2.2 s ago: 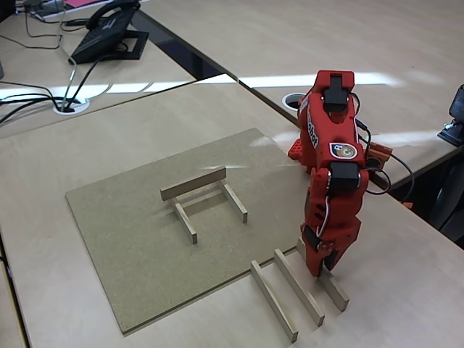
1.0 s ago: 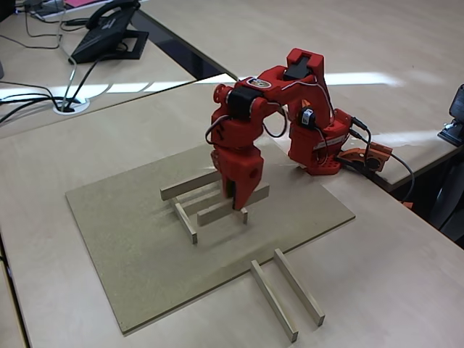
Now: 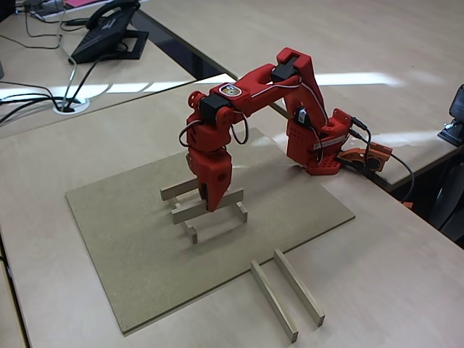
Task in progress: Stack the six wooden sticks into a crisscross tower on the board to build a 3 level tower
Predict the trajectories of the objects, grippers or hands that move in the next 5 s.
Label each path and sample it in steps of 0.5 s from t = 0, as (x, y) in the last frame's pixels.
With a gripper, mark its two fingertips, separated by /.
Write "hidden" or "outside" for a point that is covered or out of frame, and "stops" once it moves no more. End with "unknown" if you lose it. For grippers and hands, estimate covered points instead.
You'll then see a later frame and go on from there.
gripper: (209, 211)/(209, 211) (217, 215)/(216, 214) (217, 222)/(214, 218) (220, 226)/(212, 216) (221, 226)/(206, 212) (219, 212)/(202, 199) (214, 208)/(193, 200) (256, 247)/(254, 247) (301, 263)/(296, 264) (310, 273)/(297, 278) (310, 279)/(295, 284)

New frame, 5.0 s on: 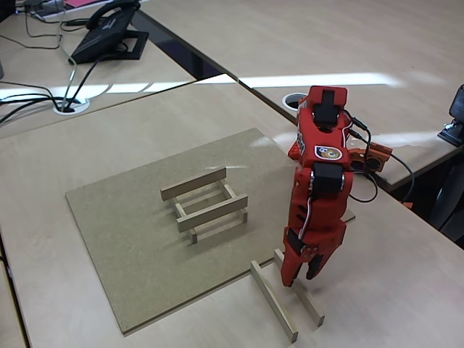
wooden stick: (299, 287) (299, 287) (303, 283) (295, 263) (248, 224) (215, 196) (193, 183) (188, 192) (186, 197) stops
gripper: (310, 279)/(295, 284) (309, 287)/(294, 292) (306, 289)/(305, 289) (300, 272)/(299, 272) (242, 221)/(241, 221) (205, 176)/(204, 176) (195, 189)/(194, 189) (189, 196)/(188, 196) (190, 200)/(188, 201) (191, 201)/(182, 203) (195, 201)/(182, 204)

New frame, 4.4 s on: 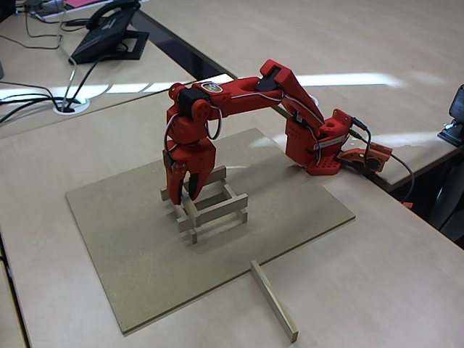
wooden stick: (274, 301) (274, 301) (274, 301) (274, 301) (274, 301) (274, 301) (274, 301) (276, 294) (279, 283) (266, 238) (245, 195)
gripper: (191, 201)/(184, 202) (193, 202)/(184, 204) (197, 200)/(171, 206) (216, 184)/(187, 186) (267, 243)/(244, 248) (277, 280)/(255, 286) (288, 294)/(268, 300) (282, 296)/(281, 297) (281, 285)/(280, 286) (272, 235)/(271, 236) (242, 180)/(241, 180)

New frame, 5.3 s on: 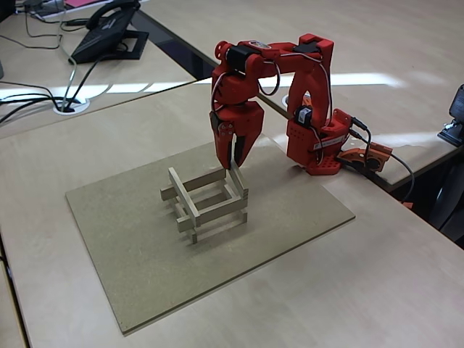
wooden stick: (233, 170) (226, 174) (226, 180) (226, 182) stops
gripper: (235, 168)/(235, 168) (228, 173)/(227, 173) (226, 178)/(226, 178) (229, 183)/(228, 183) (231, 185)/(228, 185) (237, 185)/(217, 190) (236, 167)/(208, 168) (245, 166)/(244, 166) (221, 149)/(221, 149) (216, 139)/(216, 139) (212, 111)/(212, 111)

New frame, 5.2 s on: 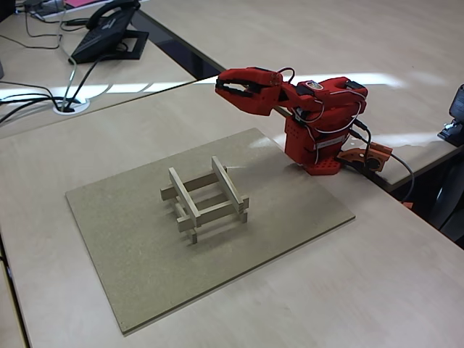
gripper: (215, 87)/(215, 87) outside outside outside stops

